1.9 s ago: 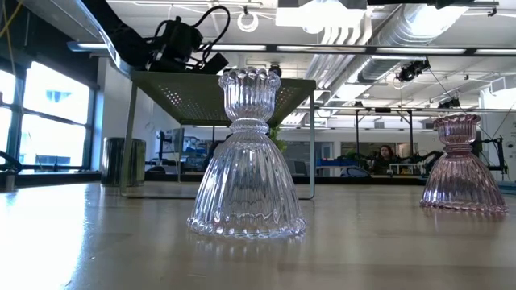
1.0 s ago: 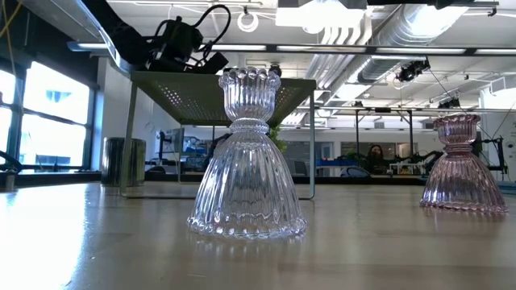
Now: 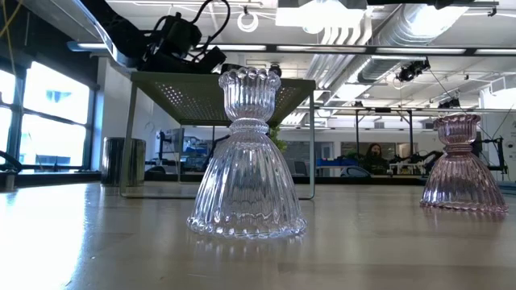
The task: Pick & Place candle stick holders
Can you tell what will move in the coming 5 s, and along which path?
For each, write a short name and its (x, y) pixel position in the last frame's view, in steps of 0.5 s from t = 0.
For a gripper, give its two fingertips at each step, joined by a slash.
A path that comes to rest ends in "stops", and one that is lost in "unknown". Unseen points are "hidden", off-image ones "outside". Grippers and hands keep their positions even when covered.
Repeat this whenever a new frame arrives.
robot's left gripper: (244, 110)/(250, 110) (243, 109)/(251, 109) (244, 109)/(252, 107) (244, 108)/(252, 106) (246, 108)/(253, 104) (254, 97)/(253, 85) (245, 92)/(250, 83) (215, 43)/(223, 35) outside outside (104, 20)/outside
robot's right gripper: outside outside outside outside outside outside outside outside outside (425, 15)/(434, 72) (431, 51)/(463, 92)

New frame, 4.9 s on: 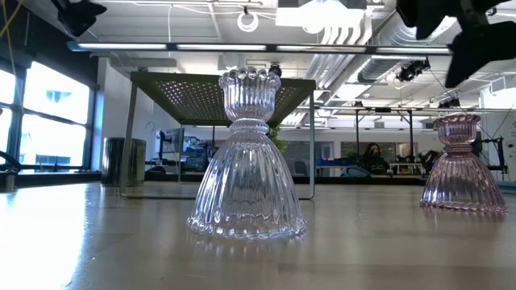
robot's left gripper: (106, 10)/outside (106, 38)/outside (104, 40)/outside (102, 44)/outside (101, 48)/(82, 3) (100, 49)/(81, 5) (98, 51)/(79, 7) (99, 51)/(79, 7) (99, 51)/(79, 7) (98, 53)/(80, 10) (98, 53)/(80, 11)
robot's right gripper: (420, 40)/(447, 86) (439, 93)/(480, 120) (435, 109)/(472, 131) (415, 102)/(450, 128) (405, 100)/(428, 125) (430, 107)/(453, 129) (437, 109)/(462, 131) (447, 130)/(471, 148) (445, 138)/(469, 154) (447, 140)/(467, 153) (454, 143)/(465, 150)

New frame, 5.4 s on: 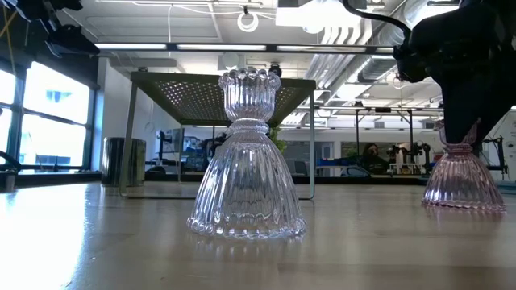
pink glass candlestick holder: (463, 164) (455, 160) (442, 133) (399, 49) (352, 43) (305, 37) (280, 43) (266, 48) (257, 50) (251, 52) (251, 52)
robot's left gripper: (100, 52)/(82, 9) (110, 57)/(108, 28) (105, 62)/(102, 32) (104, 60)/(97, 26) (119, 77)/(109, 43) (129, 43)/outside (127, 39)/outside (127, 39)/outside (126, 40)/outside (126, 42)/outside (123, 31)/outside
robot's right gripper: (450, 142)/(460, 149) (437, 136)/(446, 144) (435, 111)/(441, 120) (406, 12)/(411, 28) (361, 1)/(368, 16) (299, 12)/(308, 22) (273, 33)/(283, 41) (263, 34)/(275, 43) (257, 29)/(272, 42) (244, 21)/(259, 35) outside/(265, 9)

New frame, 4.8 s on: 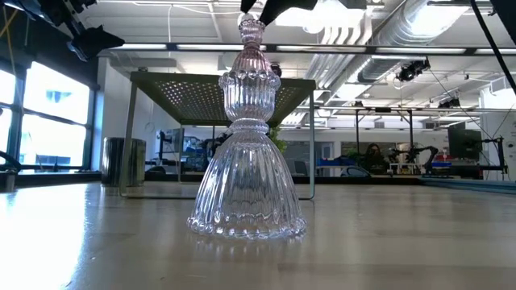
robot's left gripper: (125, 43)/outside outside (90, 11)/outside (115, 60)/(114, 51) (137, 81)/(137, 75) (134, 119)/(129, 121) (131, 122)/(128, 126) (129, 123)/(124, 125) stops
robot's right gripper: (248, 13)/(262, 27) outside outside outside outside outside outside outside outside outside outside

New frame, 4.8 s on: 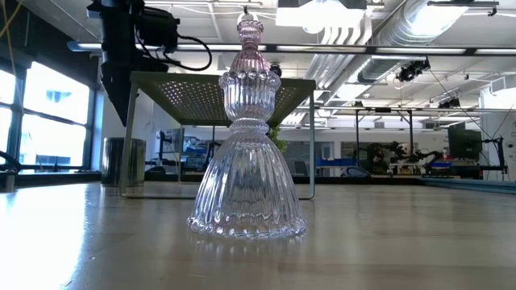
robot's left gripper: (128, 125)/(128, 123) (129, 125)/(127, 122) (130, 125)/(128, 121) (131, 125)/(131, 123) (130, 125)/(130, 123) (133, 124)/(133, 123) (152, 121)/(156, 120) (150, 121)/(152, 121) (137, 122)/(136, 124) (128, 127)/(129, 126) (127, 127)/(127, 125)

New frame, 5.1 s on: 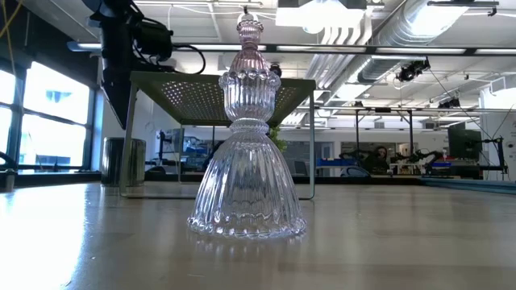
robot's left gripper: (127, 127)/(127, 125) (127, 127)/(128, 125) (129, 128)/(130, 124) (130, 128)/(130, 124) (130, 128)/(130, 123) (130, 128)/(130, 123) (129, 128)/(129, 123) (125, 134)/(125, 130) (126, 139)/(125, 136) stops

